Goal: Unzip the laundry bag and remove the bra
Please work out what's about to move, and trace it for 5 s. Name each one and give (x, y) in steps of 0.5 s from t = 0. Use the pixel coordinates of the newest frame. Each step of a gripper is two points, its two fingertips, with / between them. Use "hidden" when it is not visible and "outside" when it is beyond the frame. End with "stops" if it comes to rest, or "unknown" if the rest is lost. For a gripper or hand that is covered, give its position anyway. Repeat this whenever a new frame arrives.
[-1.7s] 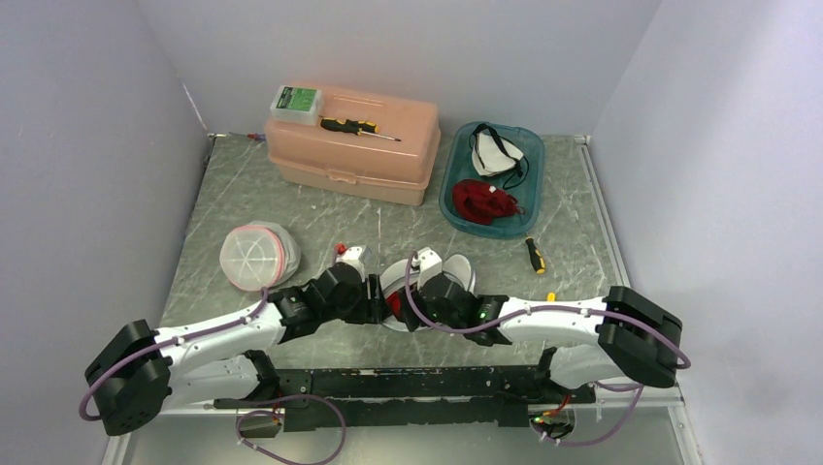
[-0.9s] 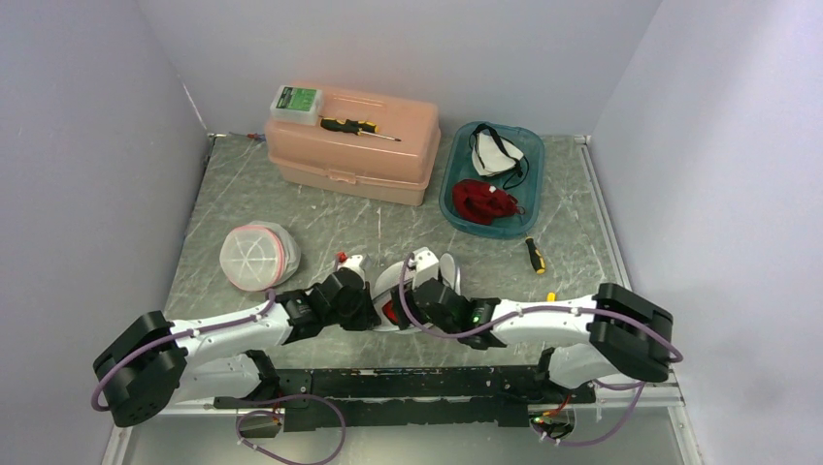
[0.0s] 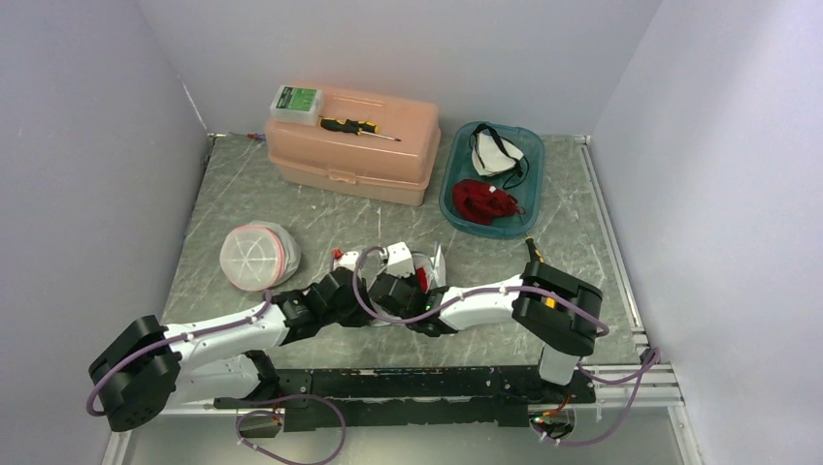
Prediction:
white mesh laundry bag with grey zipper: (405, 286) (416, 298) (425, 305) (429, 307) (432, 309) (435, 307) stops
bright red bra with black straps: (413, 284) (414, 297) (418, 304) (416, 300) (413, 295) (421, 282) (435, 266) (432, 280) (428, 297) stops
robot's left gripper: (375, 314)/(375, 314) (376, 313)/(376, 313) (393, 304)/(393, 304) (391, 303)/(391, 303) (386, 296)/(386, 296) (368, 291)/(382, 291) (350, 282)/(376, 282) (353, 292)/(378, 292) (354, 292)/(379, 292) (365, 270)/(389, 272) (383, 273)/(405, 276)
robot's right gripper: (391, 294)/(404, 289) (412, 306)/(413, 306) (410, 306)/(411, 306) (403, 305)/(404, 304) (415, 276)/(415, 275) (423, 252)/(423, 252) (431, 250)/(432, 249) (410, 282)/(416, 279) (413, 283)/(437, 273) (442, 291)/(470, 293) (435, 303)/(454, 310)

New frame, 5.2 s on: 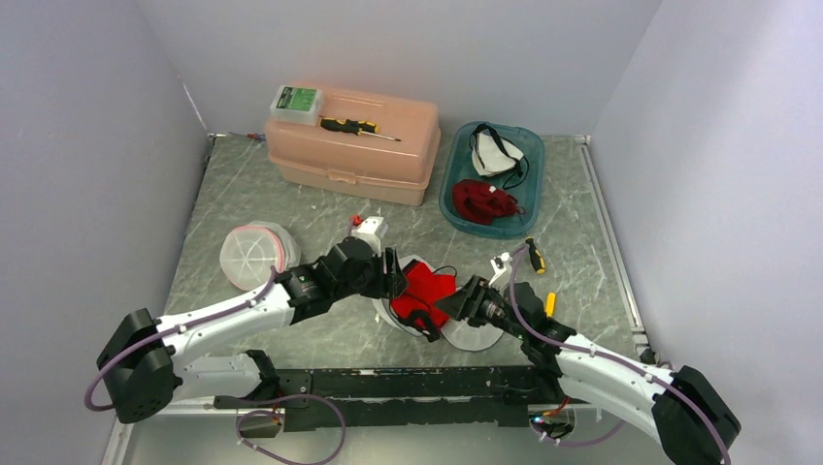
white mesh laundry bag with grey zipper: (437, 303) (437, 304) (436, 304) (423, 305) (405, 301) stops
bright red bra with black straps: (423, 298) (417, 299) (410, 300) (405, 286) (418, 265) (458, 212) (508, 135) (495, 151) (500, 168) stops
robot's left gripper: (388, 279)/(408, 283) (393, 284)/(410, 287) (393, 284)/(410, 286) (381, 276)/(409, 280) (353, 250)/(385, 251) (327, 260)/(361, 259) (322, 277)/(355, 271) (328, 281)/(362, 275) (328, 280)/(362, 274) (325, 277)/(360, 275) (337, 248)/(373, 257)
robot's right gripper: (434, 302)/(445, 306) (425, 304)/(435, 306) (422, 306)/(425, 307) (423, 295)/(424, 295) (440, 263)/(441, 262) (493, 194)/(495, 194) (524, 138)/(525, 139) (505, 161)/(506, 162) (505, 152)/(521, 164) (474, 175)/(490, 184) (452, 259)/(475, 262)

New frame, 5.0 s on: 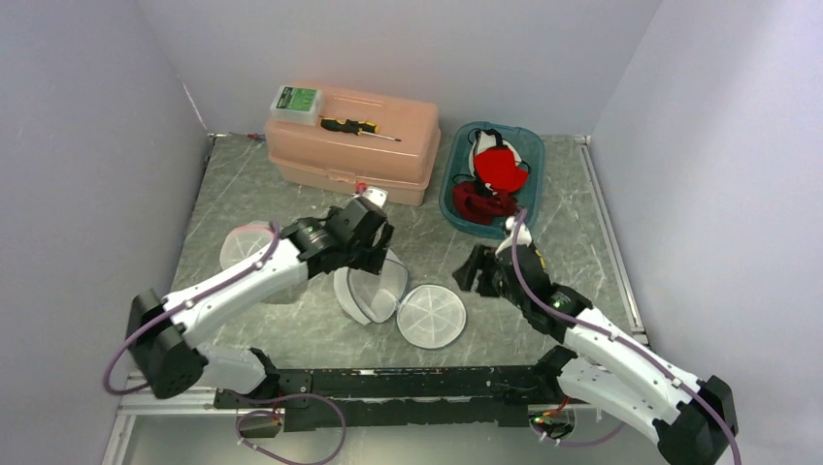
white mesh laundry bag with grey zipper: (401, 299) (401, 299) (400, 299) (399, 298) (416, 282) (438, 256) (441, 253) (443, 250) (440, 252) (434, 255) (434, 256)
robot's left gripper: (341, 248)/(375, 259) (346, 261)/(362, 272) (360, 279)/(360, 279) (370, 281)/(370, 281) (377, 277)/(377, 277) (387, 282)/(387, 282) (380, 275)/(394, 274) (387, 273)/(387, 273) (392, 263)/(392, 263) (395, 241)/(395, 241) (387, 252)/(393, 253)
robot's right gripper: (455, 271)/(478, 275) (458, 302)/(482, 306) (460, 315)/(479, 320) (458, 315)/(462, 316) (471, 254)/(471, 254) (487, 235)/(487, 235) (486, 248)/(487, 247) (482, 225)/(483, 225) (489, 207)/(490, 207) (486, 209)/(486, 209) (478, 219)/(479, 219)

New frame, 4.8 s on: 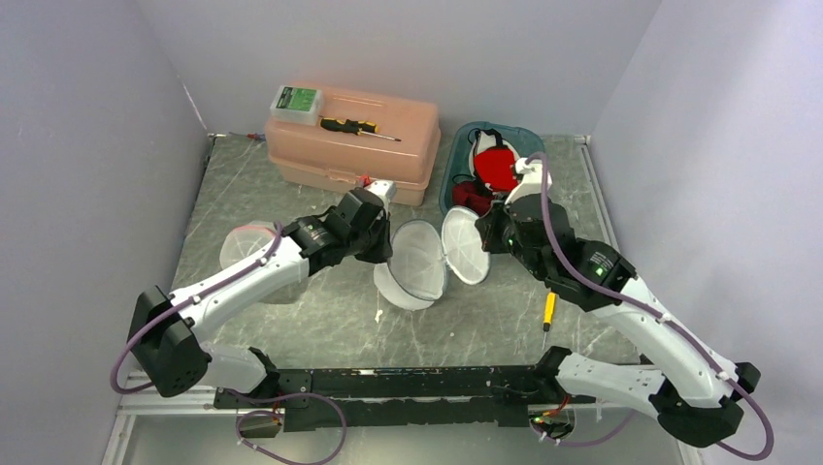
robot's left gripper: (389, 252)/(391, 253) (371, 245)/(400, 250) (374, 242)/(403, 242) (413, 249)/(440, 254) (378, 260)/(410, 259) (358, 279)/(390, 276) (359, 279)/(391, 276) (381, 244)/(414, 245) (426, 231)/(453, 239) (436, 245)/(453, 251) (430, 249)/(431, 249)
robot's right gripper: (479, 221)/(480, 221) (476, 225)/(476, 225) (475, 226)/(475, 226) (457, 232)/(458, 232) (444, 232)/(445, 232) (420, 233)/(424, 233) (396, 234)/(426, 231) (453, 217)/(485, 220) (493, 258)/(517, 270) (492, 264)/(514, 276) (489, 263)/(511, 275)

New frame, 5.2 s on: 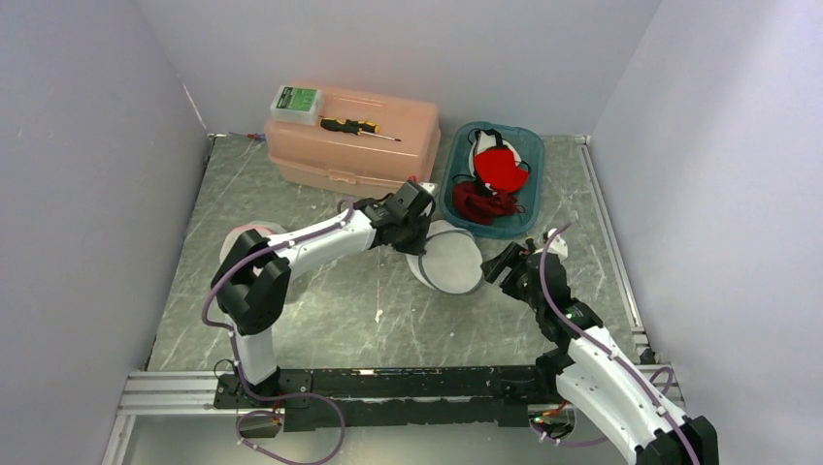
white mesh laundry bag with grey zipper: (445, 258) (432, 255) (429, 254) (423, 265) (421, 291) (418, 295) (417, 292) (420, 296) stops
robot's left gripper: (423, 253)/(423, 253) (399, 251)/(399, 251) (397, 251)/(397, 251) (390, 266)/(390, 266) (389, 306)/(389, 306) (359, 283)/(384, 282) (379, 278)/(402, 283) (386, 282)/(386, 282) (397, 292)/(397, 292) (386, 299)/(393, 298) (375, 283)/(384, 282)
robot's right gripper: (484, 264)/(507, 277) (460, 273)/(480, 283) (454, 263)/(464, 270) (450, 266)/(450, 266) (453, 303)/(453, 303) (447, 299)/(447, 299) (445, 295)/(445, 295) (446, 301)/(446, 302) (449, 290)/(449, 290) (443, 295)/(444, 295) (440, 288)/(440, 288)

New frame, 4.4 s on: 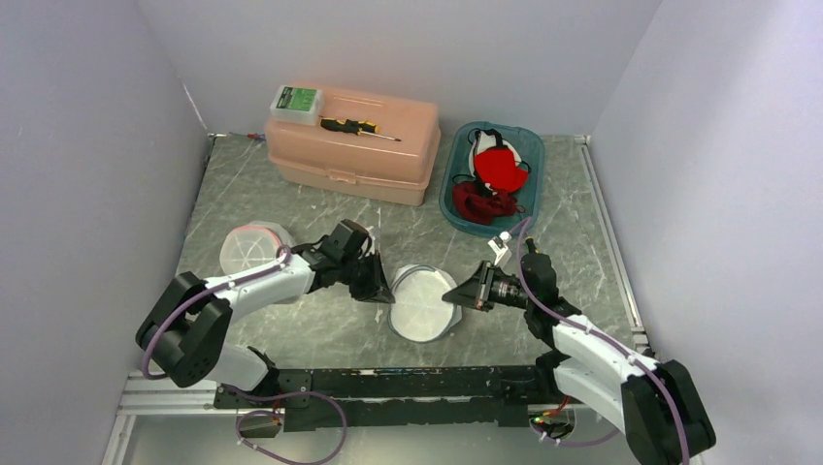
white mesh laundry bag with grey zipper: (426, 303) (422, 299) (419, 294) (417, 291) (420, 289) (418, 288) (416, 286) stops
robot's left gripper: (392, 301)/(394, 300) (376, 282)/(387, 280) (374, 289)/(380, 289) (362, 275)/(375, 273) (398, 272)/(403, 272) (403, 278)/(403, 278) (398, 281)/(398, 281) (396, 279)/(396, 279) (396, 279)/(396, 279) (396, 278)/(396, 278) (387, 284)/(387, 284)
robot's right gripper: (443, 296)/(444, 297) (440, 289)/(440, 289) (437, 287)/(437, 287) (441, 291)/(441, 292) (442, 293)/(442, 293) (442, 292)/(442, 293) (438, 286)/(444, 290) (434, 261)/(441, 261) (425, 296)/(425, 296) (423, 293)/(424, 293) (430, 280)/(447, 280)

